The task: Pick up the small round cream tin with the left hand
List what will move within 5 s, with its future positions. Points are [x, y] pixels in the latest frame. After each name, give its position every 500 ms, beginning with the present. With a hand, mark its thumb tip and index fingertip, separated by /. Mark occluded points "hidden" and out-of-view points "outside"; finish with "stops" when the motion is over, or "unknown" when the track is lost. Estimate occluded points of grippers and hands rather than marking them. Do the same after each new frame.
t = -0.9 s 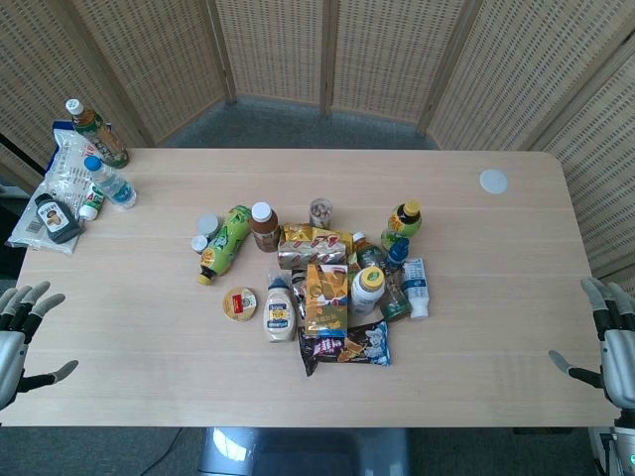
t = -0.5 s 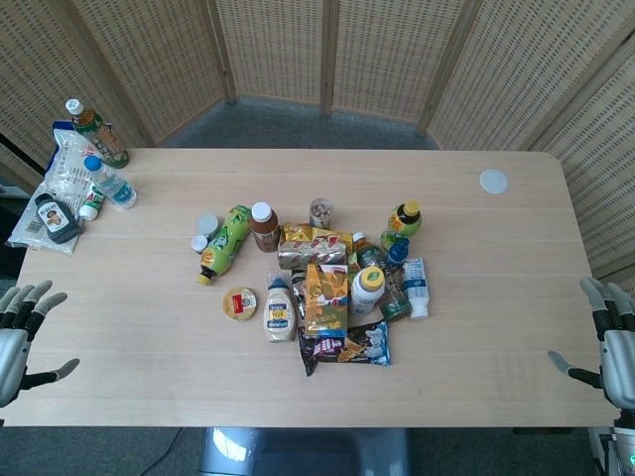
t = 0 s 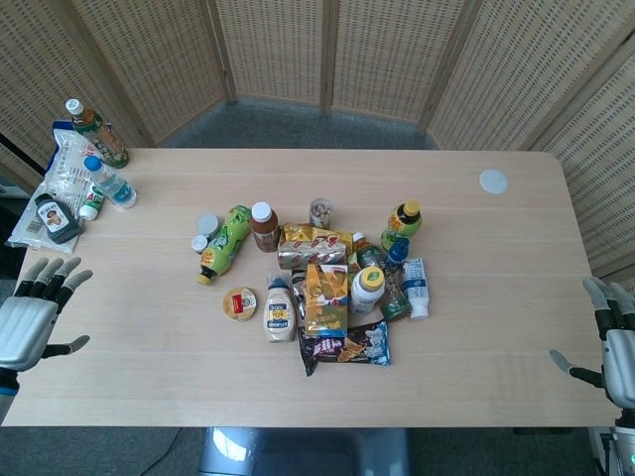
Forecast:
small round yellow cream tin: [239, 303] [239, 303] [239, 303] [239, 303] [239, 303] [239, 303] [239, 303] [239, 305] [237, 309] [234, 294] [233, 264]
left robot hand: [88, 337]/[91, 273] [113, 320]/[131, 260] [172, 329]/[201, 274] [224, 333]/[257, 281] [225, 335]/[254, 283] [230, 334]/[257, 283] [233, 333]/[259, 282] [236, 330]/[257, 288] [234, 327]/[252, 294] [231, 313]/[248, 277] [228, 285]/[246, 245]
right robot hand: [552, 351]/[585, 279] [554, 350]/[588, 278] [558, 349]/[595, 277] [563, 347]/[603, 276] stops

